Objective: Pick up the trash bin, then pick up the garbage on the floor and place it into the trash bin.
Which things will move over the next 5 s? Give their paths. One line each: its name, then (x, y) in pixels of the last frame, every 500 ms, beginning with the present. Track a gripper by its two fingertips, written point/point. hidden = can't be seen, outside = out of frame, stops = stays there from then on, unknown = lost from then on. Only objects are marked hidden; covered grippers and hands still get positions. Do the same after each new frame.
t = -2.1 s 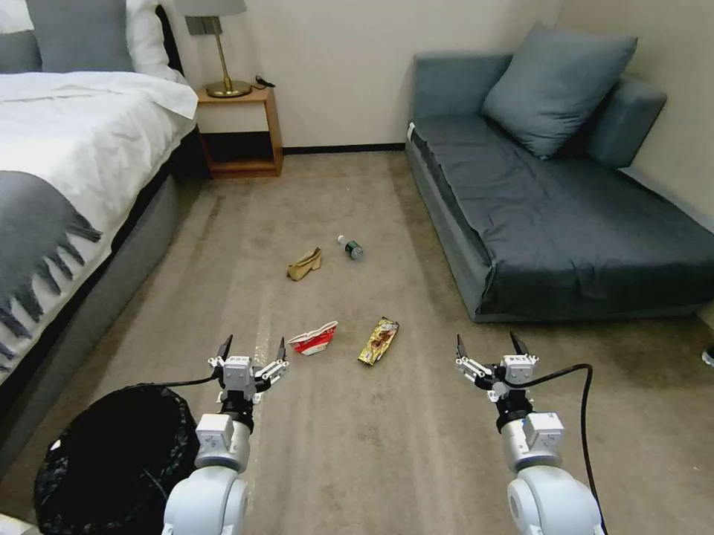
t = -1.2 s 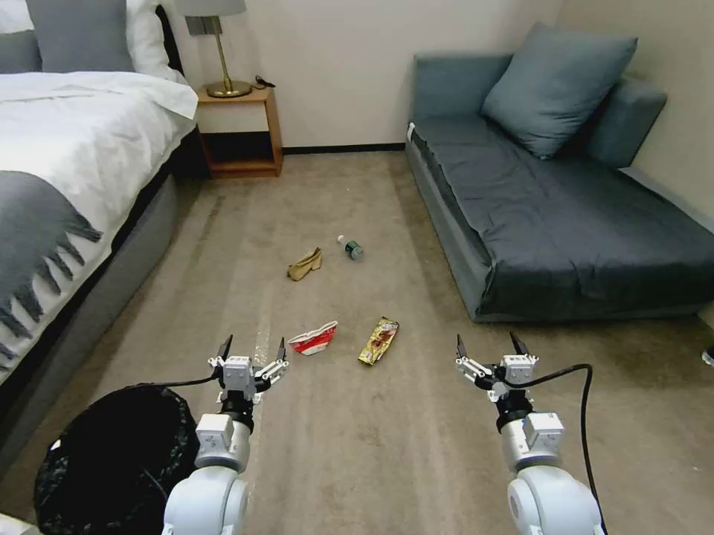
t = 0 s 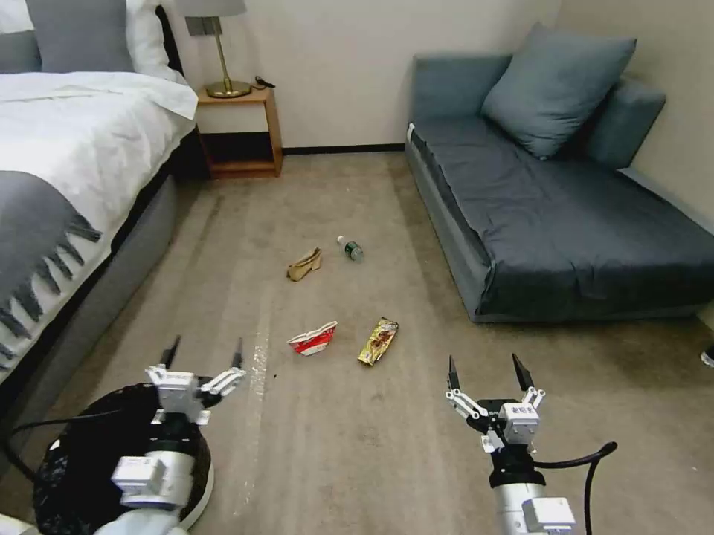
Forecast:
trash bin with black liner: (123, 465) (123, 465) (123, 465) (123, 465) (127, 463) (131, 462) (133, 462) (133, 461) (132, 460) (123, 449) (109, 432)
robot's left gripper: (178, 339)/(238, 341) (111, 364)/(171, 366) (47, 408)/(110, 412) (54, 441)/(111, 445) (71, 451)/(123, 453) (85, 451)/(120, 452) (88, 451)/(117, 452) (92, 450)/(114, 449) (84, 450)/(97, 449) (68, 410)/(70, 410) (48, 403)/(51, 403)
robot's right gripper: (515, 358)/(453, 360) (513, 369)/(456, 366) (512, 368)/(457, 364) (511, 368)/(456, 363) (511, 370)/(456, 365) (510, 369)/(456, 364) (510, 368)/(456, 363) (513, 370)/(458, 365) (513, 371)/(458, 365) (511, 371)/(457, 365) (485, 376)/(431, 382)

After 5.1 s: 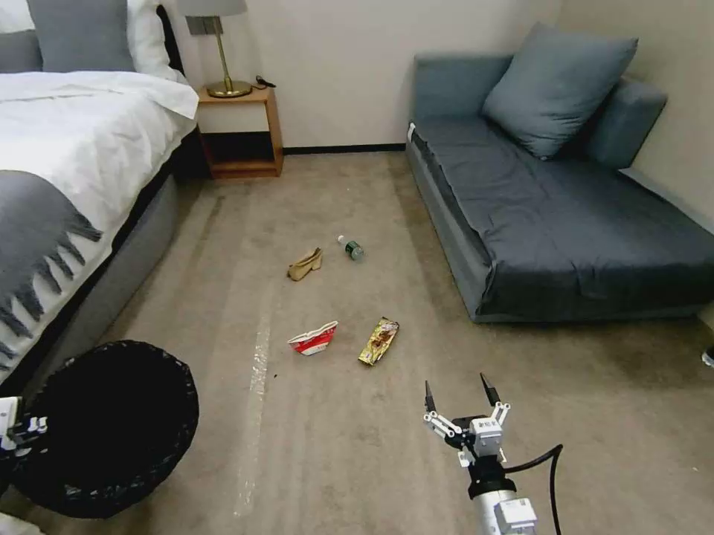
trash bin with black liner: (106, 429) (112, 432) (112, 433) (113, 434) (114, 435) (114, 437) (116, 440) (119, 440) (122, 440) (125, 440) (132, 439)
yellow snack wrapper: (378, 341) (378, 343) (379, 369) (381, 394) (382, 422) (384, 448) (385, 453) (387, 448) (393, 435) (398, 423) (366, 387)
red and white snack bag: (314, 339) (314, 341) (310, 367) (306, 393) (302, 422) (299, 450) stops
plastic bottle with green label: (351, 247) (351, 250) (351, 263) (350, 277) (349, 292) (350, 306) stops
crumpled brown paper bag: (305, 265) (305, 266) (301, 282) (298, 297) (295, 314) (293, 329) stops
robot's left gripper: (45, 405)/(47, 405) (53, 406)/(55, 406) (49, 408)/(52, 407) (49, 409)/(52, 409) (56, 410)/(58, 410) (57, 412)/(60, 412) (59, 416)/(61, 416) (63, 415)/(65, 415) (59, 414)/(61, 413) (64, 416)/(66, 416) (72, 417)/(75, 417)
robot's right gripper: (482, 377)/(427, 385) (482, 383)/(428, 391) (473, 388)/(421, 396) (466, 394)/(416, 404) (460, 403)/(411, 413) (448, 413)/(403, 420) (404, 439)/(365, 444) (409, 447)/(377, 451) (400, 449)/(388, 450) (400, 447)/(400, 447) (404, 364)/(404, 364)

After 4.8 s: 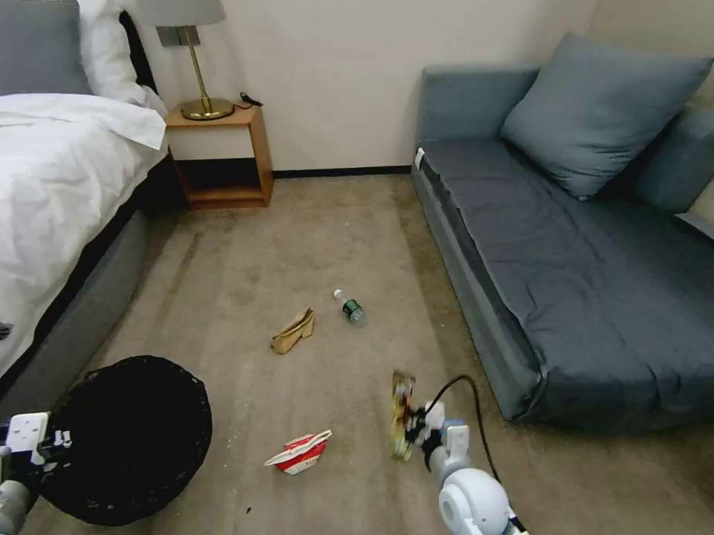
trash bin with black liner: (126, 440) (140, 437) (158, 434) (168, 431) (166, 427) (141, 424) (107, 422) (94, 422) (102, 419) (112, 416) (126, 419)
yellow snack wrapper: (402, 416) (313, 343) (231, 331) (195, 385) (183, 417) hidden hidden hidden hidden hidden hidden
red and white snack bag: (299, 454) (299, 454) (299, 454) (299, 454) (299, 454) (299, 454) (299, 454) (299, 454) (292, 453) (290, 441) (308, 382)
robot's left gripper: (66, 417)/(69, 417) (82, 415)/(85, 415) (102, 410)/(104, 409) (110, 409)/(113, 409) (113, 404)/(115, 404) (78, 404)/(80, 404) (44, 402)/(47, 402) (23, 406)/(26, 406) (40, 396)/(43, 396) (43, 398)/(46, 397) (63, 403)/(66, 402)
robot's right gripper: (410, 410)/(410, 410) (340, 329)/(340, 329) (231, 324)/(231, 324) (195, 369)/(195, 369) (227, 365)/(199, 381) (302, 365)/(259, 395) (325, 420)/(303, 464) (311, 423)/(297, 468) (300, 443)/(293, 466) (299, 451)/(299, 452) (321, 392)/(321, 392)

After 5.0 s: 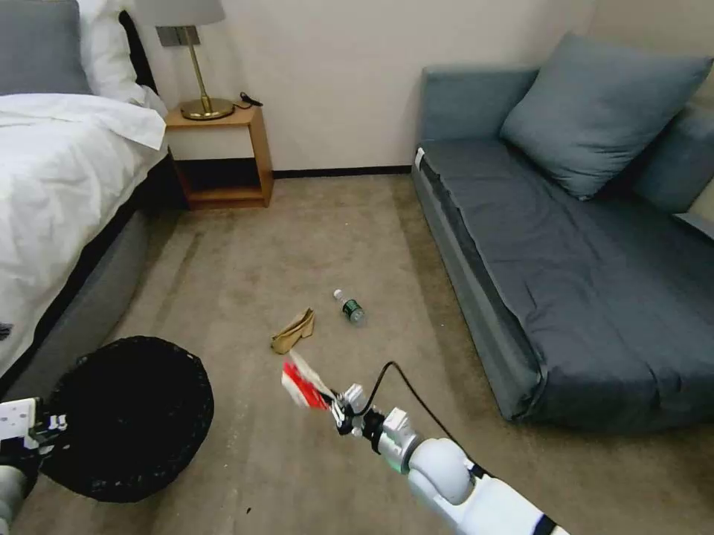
trash bin with black liner: (126, 419) (132, 419) (137, 420) (143, 420) (146, 423) (151, 425) (147, 430) (144, 434) (143, 435) (137, 436) (125, 440)
red and white snack bag: (308, 382) (260, 401) (211, 419) (163, 437) (156, 442) (157, 444) (153, 450) (151, 454) (150, 456) (144, 457) (132, 461)
plastic bottle with green label: (350, 308) (350, 308) (350, 308) (350, 308) (350, 308) (350, 308) (350, 308) (350, 315) (349, 328) (349, 348) (350, 381)
crumpled brown paper bag: (293, 332) (293, 332) (293, 332) (293, 332) (293, 332) (293, 332) (293, 332) (292, 341) (288, 357) (284, 379) (279, 417)
robot's left gripper: (63, 403)/(66, 402) (78, 404)/(81, 403) (82, 404)/(85, 403) (84, 400)/(86, 400) (84, 401)/(87, 400) (90, 404)/(92, 403) (83, 414)/(85, 414) (84, 415)/(86, 414) (85, 417)/(88, 417) (74, 418)/(76, 418) (60, 424)/(63, 424)
robot's right gripper: (321, 392)/(321, 392) (233, 389)/(233, 389) (169, 381)/(169, 382) (179, 379)/(158, 399) (242, 345)/(198, 380) (401, 332)/(357, 355) (445, 364)/(399, 382) (436, 371)/(391, 389) (426, 369)/(381, 389) (420, 372)/(376, 393) (414, 375)/(371, 398)

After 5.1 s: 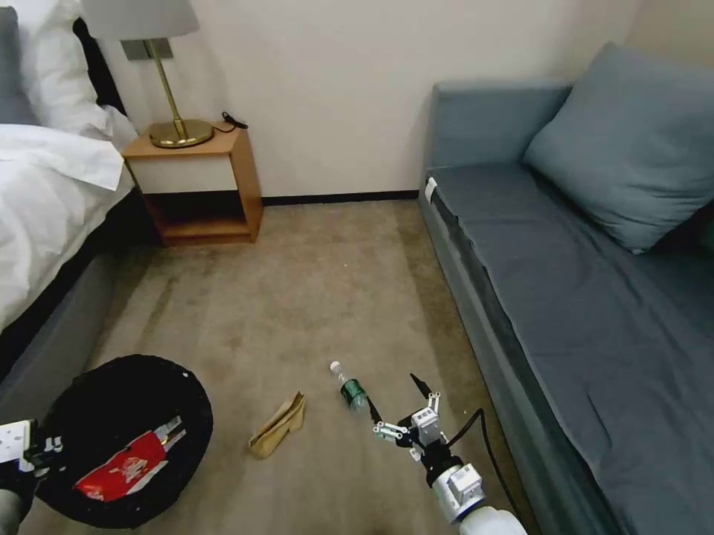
plastic bottle with green label: (350, 388) (349, 405) (349, 422) (348, 433) (347, 433) (349, 429) (323, 400) (249, 385) (156, 388) (143, 404) (151, 423)
crumpled brown paper bag: (278, 426) (275, 447) (272, 468) (270, 480) stops
robot's right gripper: (412, 377)/(369, 399) (398, 383)/(358, 408) (364, 409)/(329, 434) (369, 421)/(337, 442) (356, 434)/(339, 444) (354, 434)/(348, 437) (346, 402)/(339, 406) (239, 368)/(231, 374) (157, 381)/(147, 389) (167, 393)/(127, 424) (205, 378)/(157, 420)

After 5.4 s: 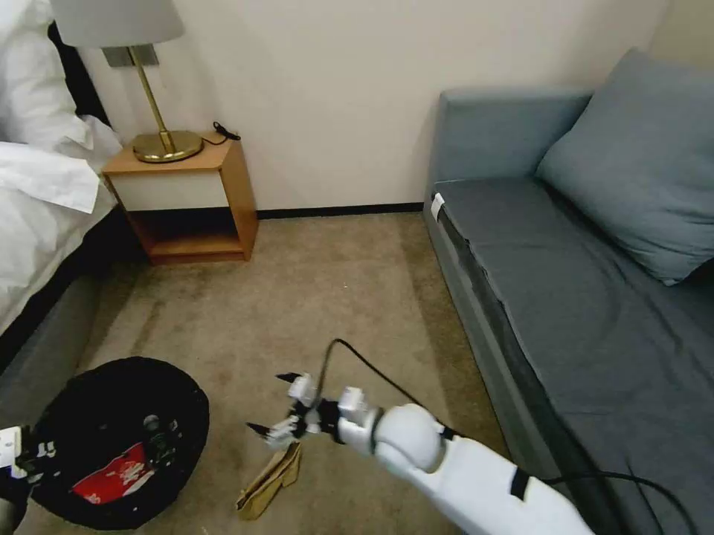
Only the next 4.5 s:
trash bin with black liner: (118, 444) (116, 443) (112, 442) (113, 439) (112, 440) (110, 440) (114, 441) (122, 439) (134, 436) (137, 435)
red and white snack bag: (124, 466) (121, 466) (118, 465) (120, 463) (119, 463) (117, 464) (121, 465) (127, 468) (136, 462) (139, 460)
plastic bottle with green label: (157, 438) (155, 438) (152, 436) (153, 434) (152, 434) (151, 434) (154, 435) (160, 438) (170, 434) (173, 432)
crumpled brown paper bag: (270, 480) (270, 480) (270, 480) (269, 481) (267, 481) (264, 481) (258, 392) (174, 353) (99, 386) (106, 391)
robot's left gripper: (52, 430)/(54, 429) (52, 430)/(55, 429) (41, 431)/(44, 430) (40, 429)/(43, 428) (38, 428)/(41, 427) (40, 429)/(43, 428) (44, 428)/(46, 428) (54, 430)/(56, 429) (66, 424)/(69, 423) (68, 421)/(70, 420)
robot's right gripper: (277, 377)/(248, 423) (300, 421)/(297, 472) (279, 432)/(283, 481) (267, 450)/(272, 490) (265, 473)/(266, 485) (267, 474)/(267, 474) (265, 384)/(264, 384) (189, 351)/(189, 352) (105, 382)/(105, 382) (132, 372)/(113, 391)

